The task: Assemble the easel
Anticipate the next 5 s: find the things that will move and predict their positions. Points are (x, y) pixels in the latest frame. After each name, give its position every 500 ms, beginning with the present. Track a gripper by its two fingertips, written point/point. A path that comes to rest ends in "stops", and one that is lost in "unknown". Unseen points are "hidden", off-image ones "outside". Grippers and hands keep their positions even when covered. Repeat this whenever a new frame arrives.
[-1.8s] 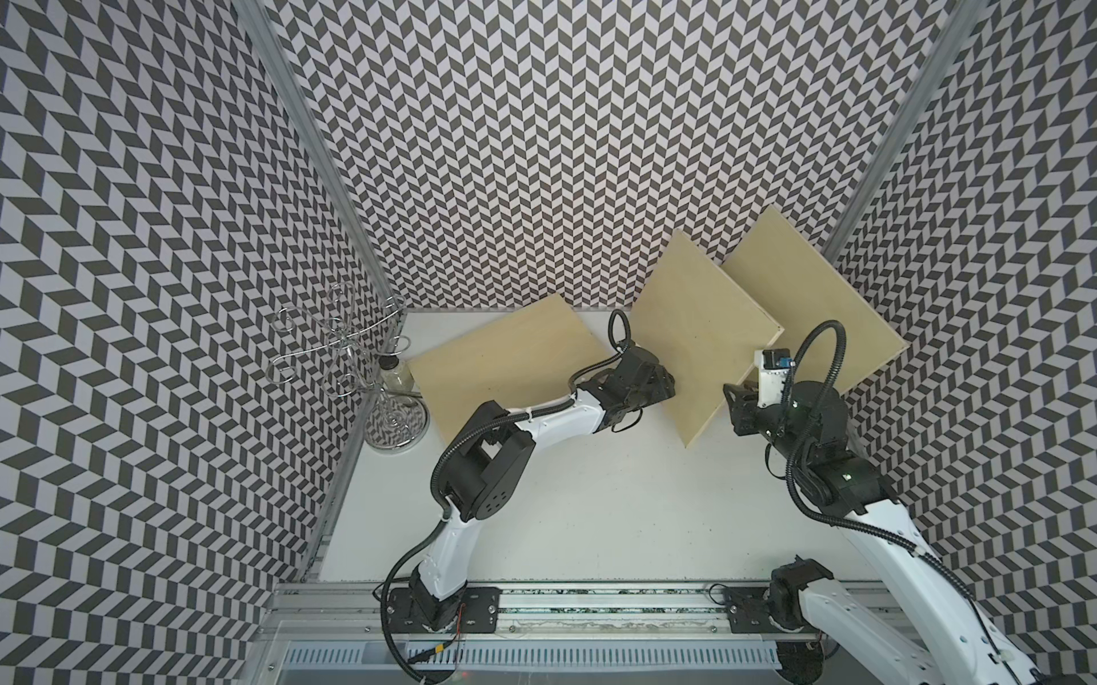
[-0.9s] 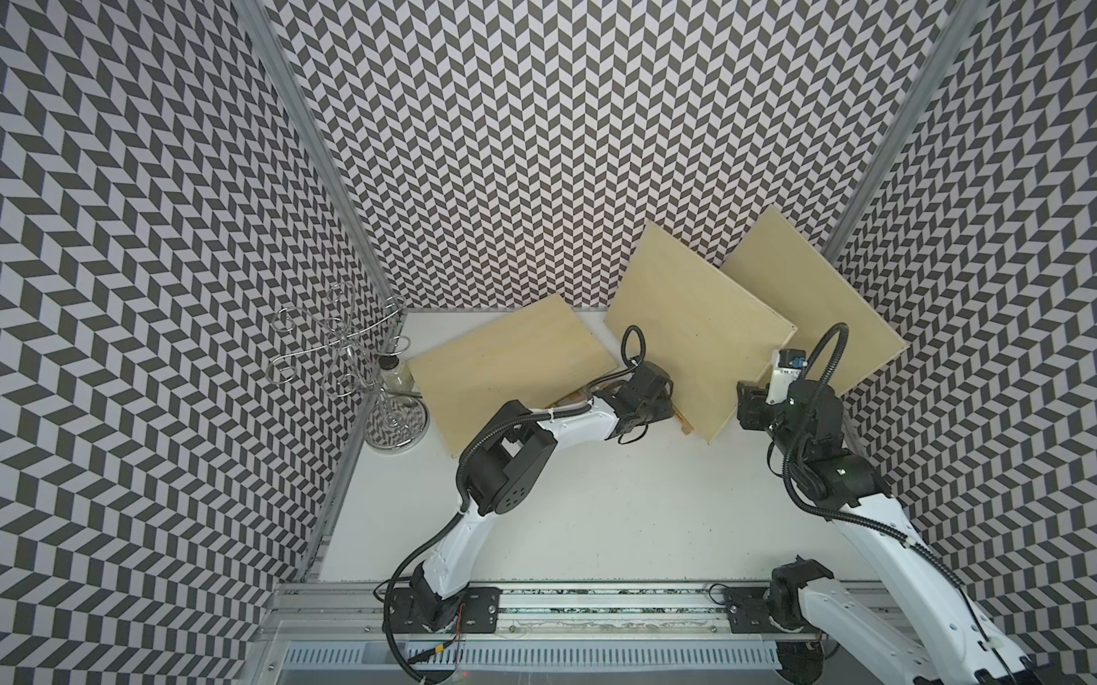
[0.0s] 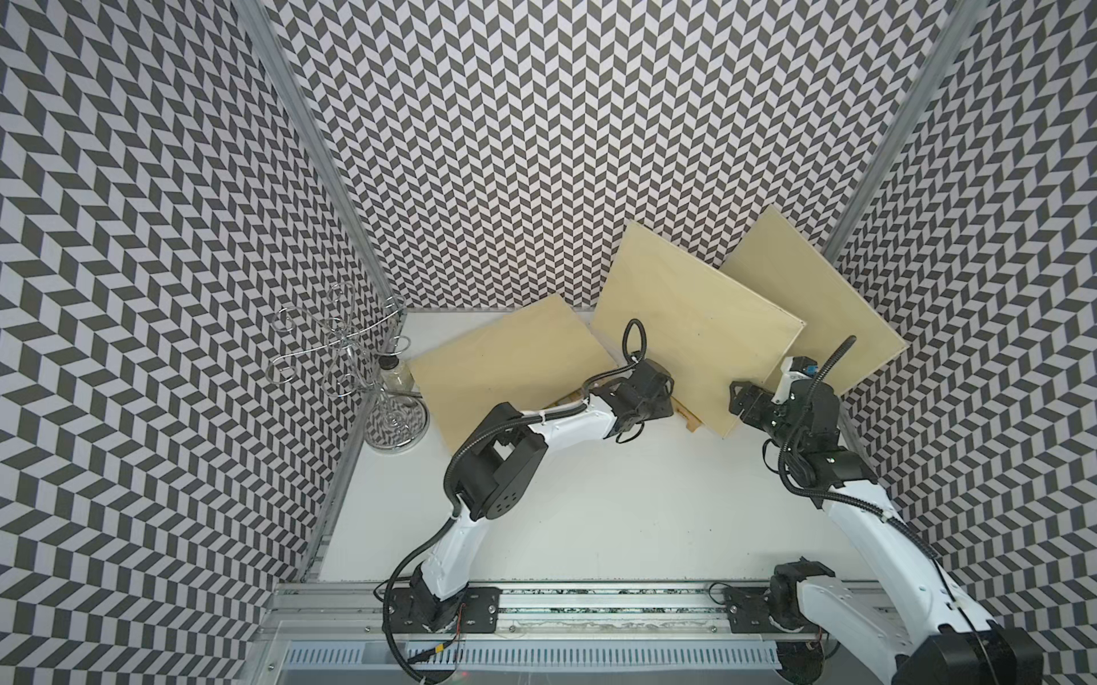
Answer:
robot's left gripper: (646, 401)/(669, 396) (580, 334)/(606, 327) (568, 321)/(599, 317) (554, 319)/(582, 311) (560, 334)/(588, 327) (569, 338)/(598, 333) (575, 345)/(605, 342) (595, 354)/(626, 355) (589, 363)/(622, 366) (531, 353)/(567, 351) (523, 360)/(560, 357)
robot's right gripper: (732, 384)/(765, 398) (741, 385)/(772, 404) (742, 397)/(771, 417) (735, 385)/(763, 398) (724, 382)/(741, 390) (728, 403)/(742, 411) (728, 412)/(742, 422) (728, 408)/(748, 419) (807, 318)/(856, 333) (796, 285)/(834, 298) (775, 299)/(800, 294)

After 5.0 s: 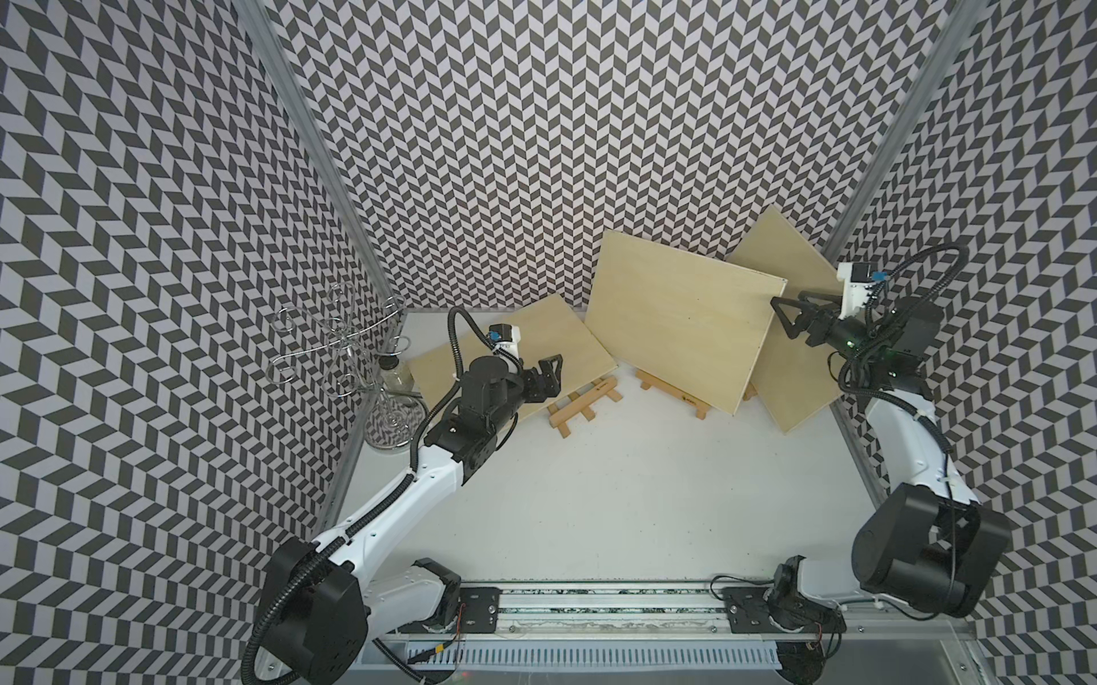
plywood board: (680, 320) (680, 320) (680, 320) (681, 321) (682, 323) (679, 323) (681, 337) (684, 347) stops
small wooden easel: (680, 372) (680, 372) (680, 372) (680, 372) (680, 378) (679, 388) (679, 404) (680, 413) (682, 415) (683, 416) (680, 407)
robot's left gripper: (523, 360)/(560, 357) (522, 359)/(559, 357) (520, 359)/(558, 356) (520, 359)/(557, 357) (526, 362)/(563, 360) (549, 371)/(585, 374) (623, 405)/(651, 412) (638, 412)/(659, 412) (649, 415)/(661, 413) stops
robot's right gripper: (775, 299)/(800, 294) (773, 297)/(800, 292) (742, 293)/(761, 287) (742, 308)/(748, 306) (730, 326)/(732, 325) (722, 353)/(726, 353) (717, 374)/(721, 374) (719, 379)/(723, 380) stops

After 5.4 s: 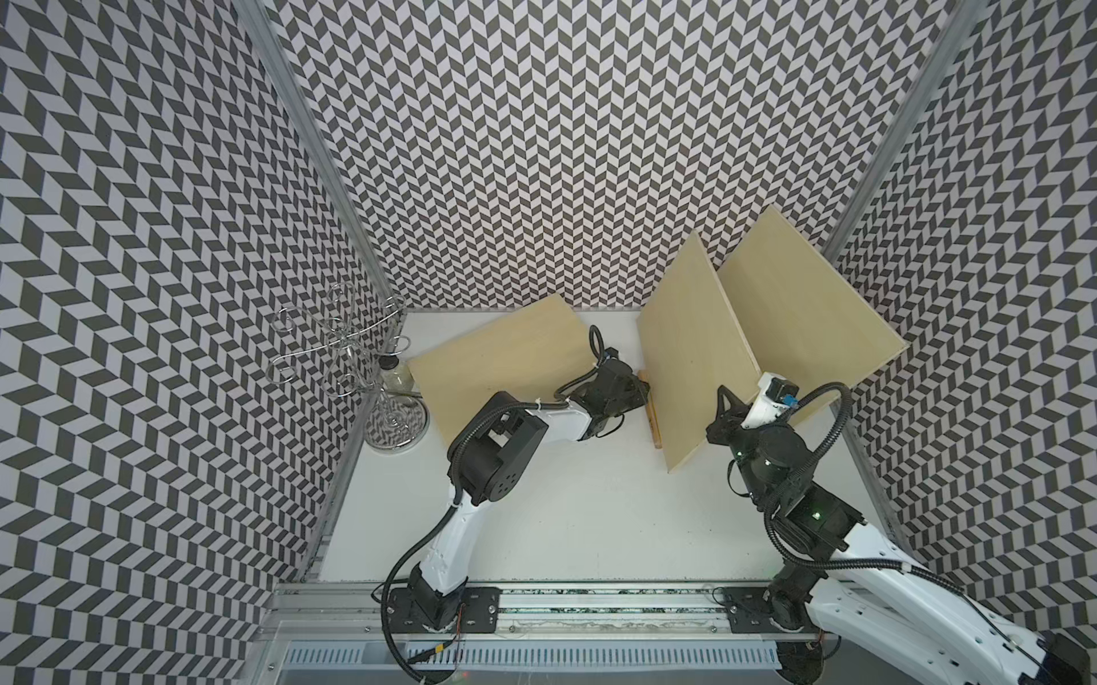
plywood board: (689, 351) (689, 349) (679, 344) (670, 322) (671, 319) (665, 316) (662, 315) (665, 315) (684, 315) (696, 317) (696, 317)
small wooden easel: (677, 397) (669, 375) (665, 372) (656, 356) (652, 346) (651, 348) (650, 349) (651, 350) (658, 355) stops
robot's left gripper: (641, 387)/(647, 385) (634, 359)/(639, 357) (636, 360)/(637, 360) (641, 356)/(642, 355) (583, 332)/(584, 332) (609, 355)/(609, 355) (617, 364)/(617, 364) (632, 366)/(633, 366) (659, 373)/(660, 372) (656, 377)/(656, 377) (530, 371)/(541, 365)
robot's right gripper: (714, 392)/(718, 393) (713, 393)/(717, 394) (701, 386)/(705, 387) (681, 403)/(716, 410) (689, 421)/(729, 425) (692, 380)/(733, 383) (702, 357)/(750, 359) (725, 342)/(778, 344) (724, 348)/(776, 348) (718, 355)/(769, 352) (647, 380)/(685, 367)

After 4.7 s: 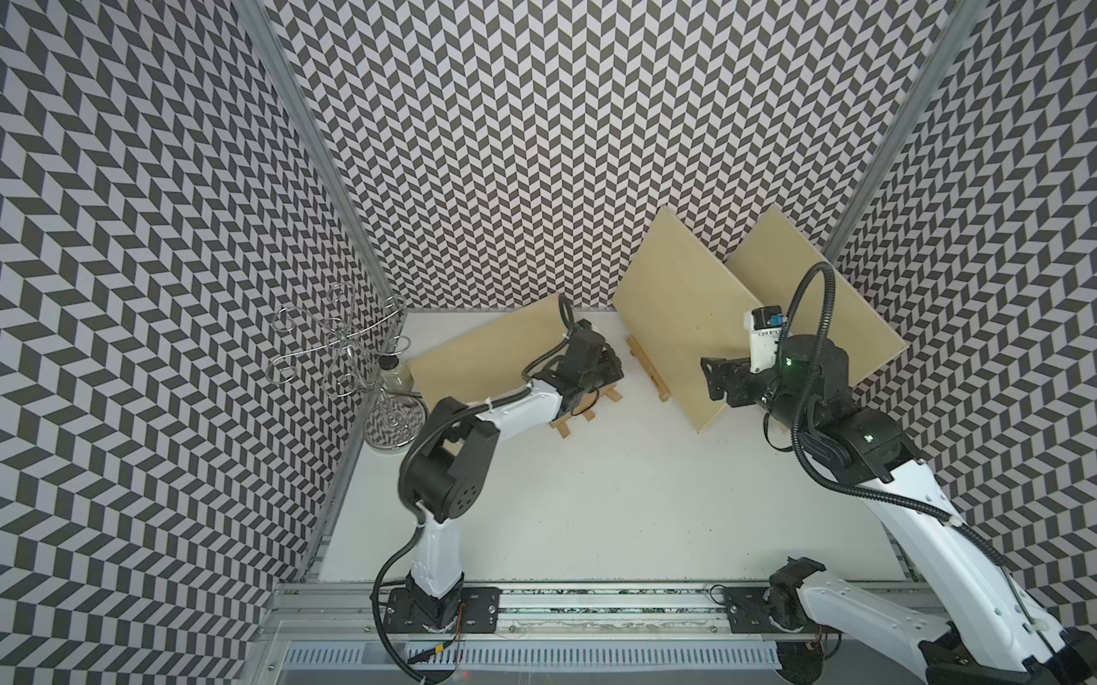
plywood board: (509, 368) (509, 368) (509, 368) (509, 368) (508, 368) (506, 368) (507, 364) (509, 355) (518, 343) (527, 333) (527, 332)
robot's left gripper: (616, 362)/(620, 361) (480, 416)/(497, 403) (436, 447)/(459, 417) (436, 454)/(457, 422) (436, 450)/(457, 418) (439, 447)/(456, 420) (436, 447)/(453, 422) (438, 443)/(455, 418) (445, 436)/(461, 411) (475, 418)/(493, 397) (489, 398)/(506, 375)
robot's right gripper: (703, 361)/(749, 354) (615, 399)/(649, 386) (584, 397)/(618, 388) (596, 350)/(628, 348) (581, 353)/(607, 350) (573, 366)/(595, 362) (579, 364)/(594, 363) (579, 348)/(585, 347) (580, 344)/(584, 344) (595, 341)/(599, 338) (606, 363)/(609, 359)

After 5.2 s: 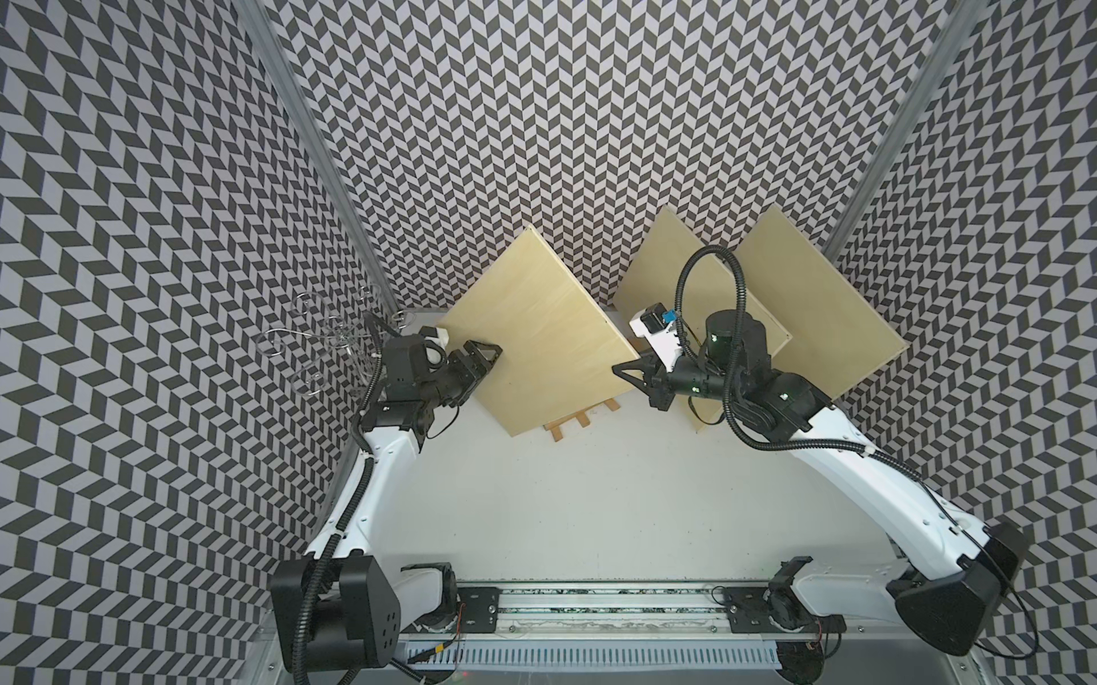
plywood board: (535, 334) (562, 341) (593, 358) (637, 352) (655, 349) (656, 348) (670, 338) (661, 340) (649, 355) (637, 382) (639, 388)
small wooden easel: (566, 387) hidden hidden (566, 387) (565, 386) (564, 384) (546, 344) (540, 340) (537, 317) (538, 312) (536, 323)
robot's left gripper: (482, 374)/(501, 350) (462, 383)/(482, 360) (461, 378)/(483, 354) (493, 388)/(519, 367) (525, 389)/(548, 376) (538, 376)/(542, 374) (507, 342)/(512, 338) (501, 342)/(506, 337) (506, 320)/(509, 315) (517, 317)/(519, 312) (517, 325)/(518, 319)
robot's right gripper: (614, 369)/(616, 365) (642, 379)/(645, 376) (676, 389)/(679, 386) (719, 376)/(723, 374) (721, 373)/(725, 371) (721, 372)/(725, 370) (732, 361)/(737, 359) (716, 357)/(721, 355) (712, 371)/(716, 368) (703, 377)/(707, 374) (704, 375)/(707, 372)

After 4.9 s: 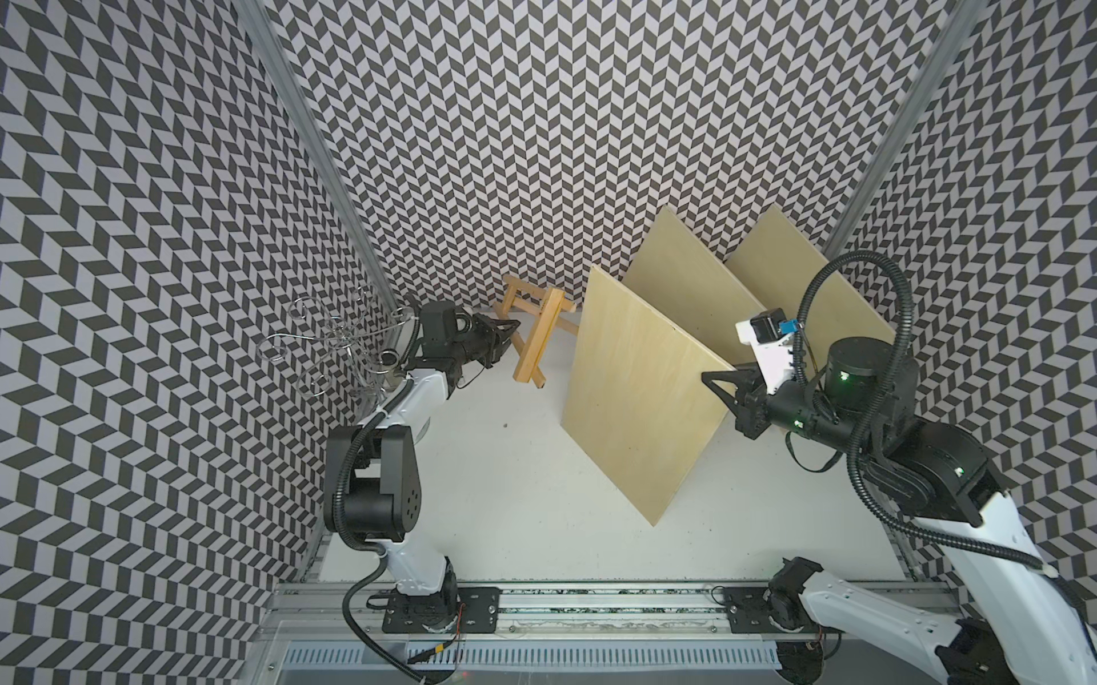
plywood board: (639, 389) (639, 385) (644, 382) (647, 377) (647, 376) (643, 378) (641, 377) (638, 374) (629, 371) (616, 372) (593, 378)
small wooden easel: (537, 325) (533, 315) (524, 312) (520, 323) (514, 330) (528, 361) (530, 368) stops
robot's left gripper: (518, 329)/(519, 324) (513, 315)/(514, 309) (504, 289)/(507, 284) (488, 326)/(493, 321) (468, 333)/(474, 328) (478, 366)/(496, 351) (481, 366)/(510, 346) (532, 297)/(571, 288) (576, 290)/(610, 286) (562, 324)/(596, 315) (539, 342)/(569, 331)
robot's right gripper: (704, 375)/(707, 372) (705, 371)/(709, 368) (713, 362)/(717, 360) (714, 361)/(718, 359) (710, 361)/(714, 359) (707, 362)/(711, 359) (705, 361)/(709, 358) (699, 357)/(703, 354) (681, 357)/(685, 353) (655, 370)/(659, 366) (616, 404)/(619, 399)

